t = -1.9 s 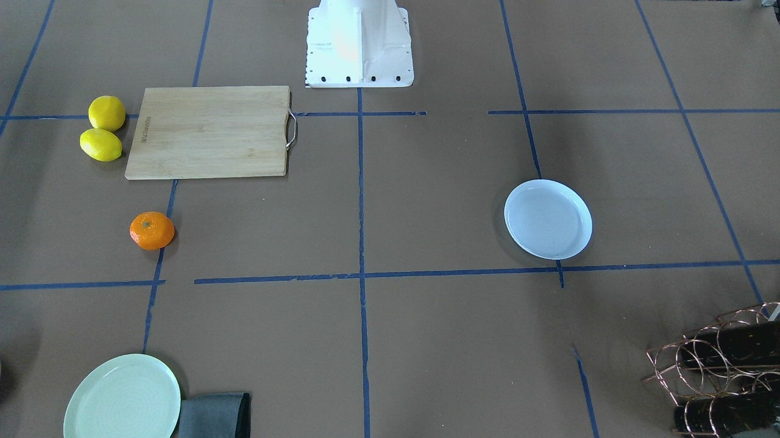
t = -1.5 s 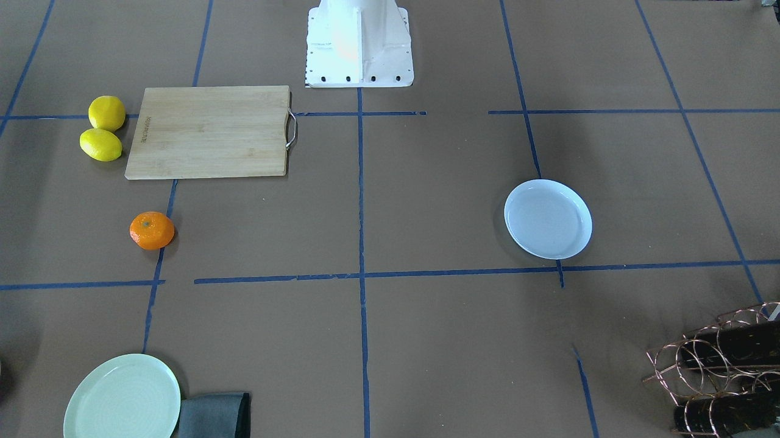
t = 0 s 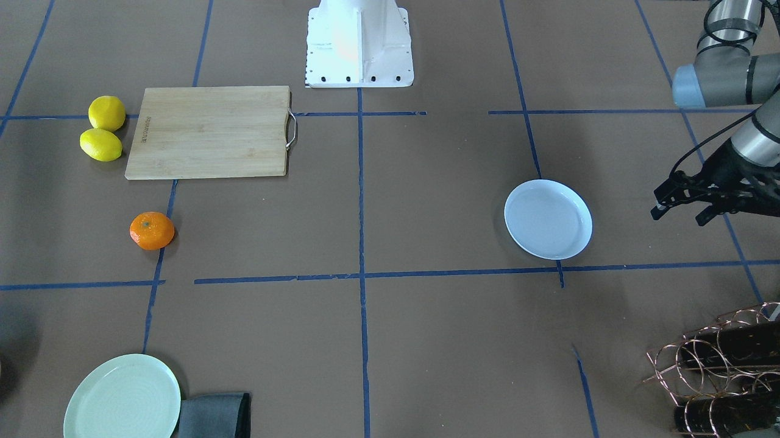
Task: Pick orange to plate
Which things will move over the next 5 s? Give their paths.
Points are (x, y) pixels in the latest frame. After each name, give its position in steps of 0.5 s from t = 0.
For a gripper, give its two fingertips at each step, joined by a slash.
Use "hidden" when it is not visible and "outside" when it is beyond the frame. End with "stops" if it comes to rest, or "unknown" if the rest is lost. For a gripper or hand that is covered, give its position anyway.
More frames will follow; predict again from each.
pale blue plate: (548, 219) (548, 219) (548, 219) (548, 219) (548, 219) (548, 219) (548, 218) (508, 219) (443, 220) (390, 220) (365, 217)
robot's left gripper: (670, 225)/(630, 221) (625, 223)/(587, 223) (607, 220)/(573, 220) (598, 221)/(573, 221) (590, 220)/(570, 220) (581, 220)/(576, 220) (584, 213)/(582, 213) (573, 226)/(572, 226) (500, 222)/(499, 222) (421, 208)/(420, 208) (392, 202)/(391, 203)
robot's right gripper: outside outside outside outside outside outside outside (32, 230)/outside (108, 237)/(58, 239) (156, 232)/(110, 234) (169, 229)/(123, 232)

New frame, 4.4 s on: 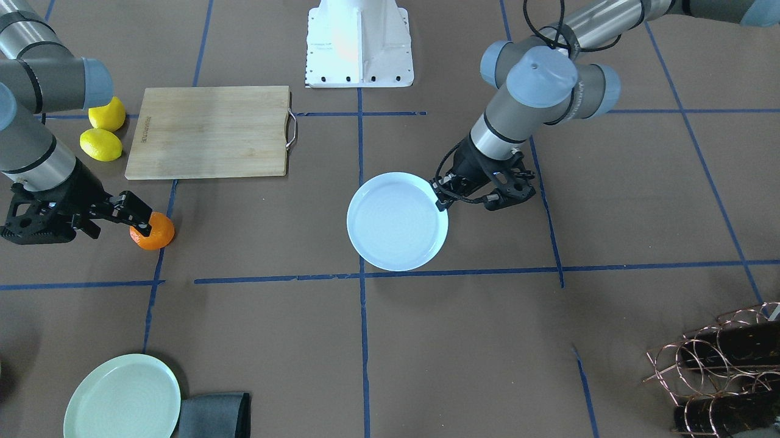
pale blue plate: (397, 221) (372, 218) (353, 216) stops
orange: (152, 230) (152, 230) (152, 230) (150, 230) (149, 230) (146, 230) (148, 230) (150, 230) (149, 231) (153, 229) (193, 221)
robot's left gripper: (441, 210)/(440, 210) (396, 203)/(395, 203) (391, 203)/(389, 204) (406, 196)/(376, 203) (412, 195)/(377, 204) (415, 194)/(380, 202) (417, 194)/(382, 202) (418, 194)/(383, 202) (419, 194)/(384, 202) (425, 196)/(389, 202) (479, 203)/(437, 200)
robot's right gripper: (147, 234)/(100, 236) (168, 230)/(122, 232) (170, 229)/(124, 231) (177, 229)/(132, 231) (176, 231)/(131, 233) (175, 231)/(131, 232) (169, 233)/(125, 234) (167, 234)/(122, 235) (174, 233)/(129, 235) (172, 234)/(137, 236) (197, 226)/(161, 230)

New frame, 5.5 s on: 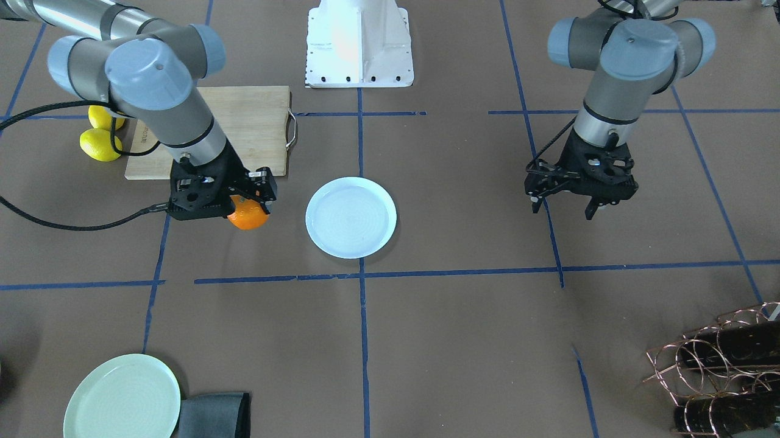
orange: (247, 211) (305, 202) (324, 210) (342, 217) (346, 216) (347, 211) stops
robot's left gripper: (586, 218)/(537, 212) (677, 214)/(624, 205) (774, 207)/(713, 197) outside/(753, 188) outside outside outside outside outside stops
robot's right gripper: (268, 211)/(231, 215) (327, 202)/(292, 207) (360, 206)/(327, 210) (370, 205)/(329, 211) (359, 210)/(313, 217) (252, 205)/(199, 214) (132, 210)/(72, 224) (3, 200)/outside outside outside outside

